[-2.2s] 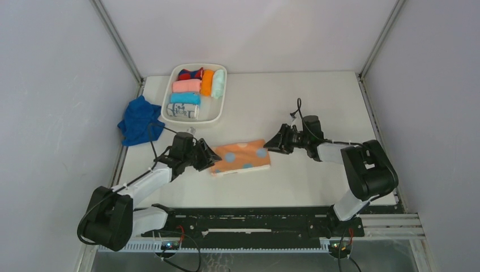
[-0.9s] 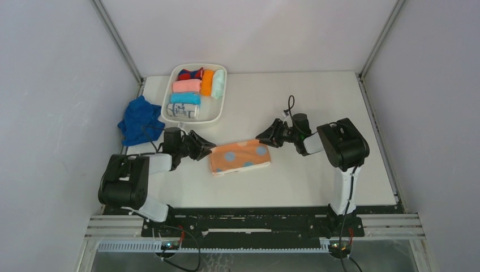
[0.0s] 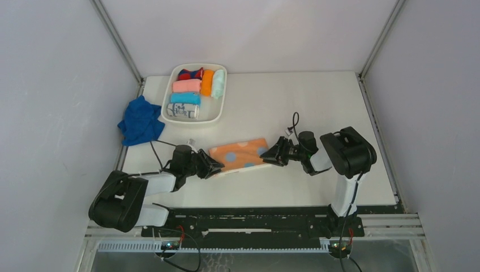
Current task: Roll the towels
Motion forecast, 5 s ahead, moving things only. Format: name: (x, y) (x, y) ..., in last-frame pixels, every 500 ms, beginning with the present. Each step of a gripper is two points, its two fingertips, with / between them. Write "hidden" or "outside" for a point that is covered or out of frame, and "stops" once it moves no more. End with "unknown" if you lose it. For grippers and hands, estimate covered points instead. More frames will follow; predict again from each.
orange towel with blue dots: (240, 156) (237, 157) (233, 159) (234, 161) (238, 164) (240, 161) (245, 156) (249, 153) (248, 150) stops
robot's left gripper: (220, 169)/(223, 166) (207, 168)/(213, 163) (208, 166)/(212, 163) (213, 154)/(218, 152) (220, 139)/(231, 138) (220, 154)/(225, 153) (243, 135)/(250, 135) (232, 134)/(244, 134) (239, 161)/(247, 160) (233, 155)/(244, 153) (217, 168)/(230, 162)
robot's right gripper: (261, 155)/(264, 158) (259, 152)/(262, 154) (248, 145)/(252, 146) (254, 172)/(257, 173) (251, 174)/(256, 174) (241, 161)/(245, 161) (251, 159)/(256, 160) (258, 138)/(262, 140) (259, 133)/(261, 136) (259, 127)/(263, 130) (245, 155)/(254, 150)

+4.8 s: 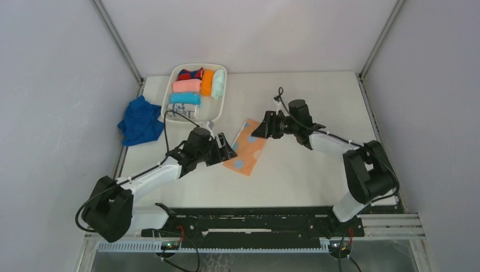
robot's left gripper: (223, 158)/(236, 154) (212, 174)/(224, 164) (211, 174)/(223, 164) (212, 174)/(224, 164) (213, 174)/(225, 164) (214, 174)/(225, 163) (218, 173)/(226, 164) (220, 170)/(222, 168) (217, 169)/(217, 169) (218, 170)/(218, 170) (215, 166)/(215, 166)
robot's right gripper: (252, 135)/(259, 134) (245, 174)/(252, 165) (245, 177)/(250, 168) (244, 178)/(248, 172) (244, 178)/(247, 173) (240, 179)/(240, 179) (240, 180)/(240, 180) (239, 180)/(239, 179) (230, 180)/(234, 173) (227, 187)/(231, 179) (228, 185)/(231, 178)

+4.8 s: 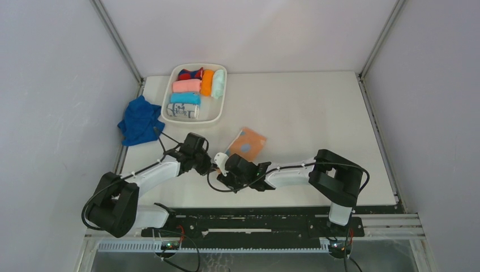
robot's left gripper: (217, 167)/(217, 167) (215, 167)/(215, 167) (214, 167)/(215, 166) (210, 166)/(216, 159) (208, 173)/(217, 162) (215, 169)/(221, 163) (219, 168)/(223, 161) stops
robot's right gripper: (227, 185)/(231, 178) (227, 185)/(230, 178) (227, 181)/(228, 181) (230, 178)/(230, 178) (234, 177)/(234, 177) (235, 176)/(235, 176) (235, 176)/(235, 176) (235, 175)/(235, 175) (235, 171)/(240, 169) (231, 183)/(237, 174) (235, 180)/(236, 178)

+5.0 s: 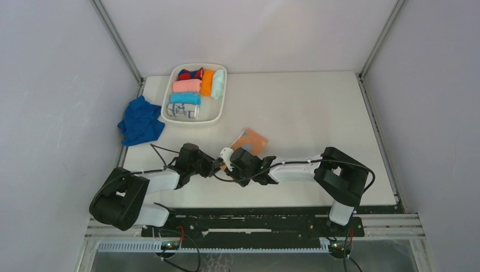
robot's right gripper: (235, 180)/(237, 178) (236, 176)/(236, 176) (237, 176)/(237, 176) (238, 175)/(238, 175) (238, 175)/(238, 175) (239, 175)/(239, 175) (236, 175)/(241, 172) (224, 183)/(229, 173) (225, 186)/(229, 176) (227, 184)/(230, 176) (230, 178)/(231, 176)

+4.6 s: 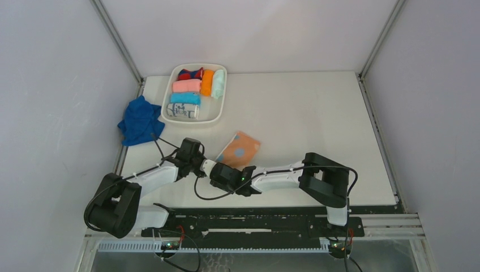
robot's left gripper: (215, 169)/(216, 169) (215, 169)/(216, 168) (203, 168)/(212, 158) (206, 178)/(215, 166) (214, 176)/(221, 166) (221, 170)/(225, 165) (221, 170)/(222, 168) (218, 172)/(219, 171) (218, 173)/(219, 172) (218, 173)/(219, 172) (207, 171)/(216, 161)
robot's right gripper: (228, 183)/(231, 176) (230, 177)/(231, 177) (230, 182)/(230, 181) (234, 180)/(235, 180) (236, 177)/(237, 178) (236, 177)/(237, 177) (235, 173)/(238, 173) (229, 185)/(236, 175) (225, 188)/(230, 177) (231, 186)/(233, 183) (232, 182)/(232, 182)

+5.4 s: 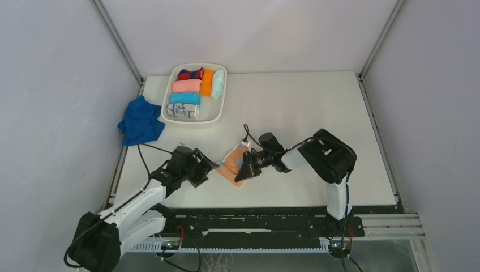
robot's left gripper: (208, 177)/(217, 166) (214, 175)/(223, 165) (221, 171)/(223, 168) (217, 173)/(218, 172) (216, 174)/(217, 172) (216, 174)/(217, 173) (216, 174)/(217, 173) (216, 174)/(218, 172) (210, 174)/(219, 165) (209, 177)/(219, 165) (218, 177)/(226, 167)
robot's right gripper: (235, 180)/(236, 180) (237, 178)/(237, 178) (237, 178)/(238, 178) (227, 180)/(234, 173) (228, 187)/(234, 175) (229, 193)/(233, 181) (228, 191)/(232, 178) (229, 187)/(230, 185) (229, 184)/(229, 183) (236, 182)/(236, 182) (237, 178)/(237, 178)

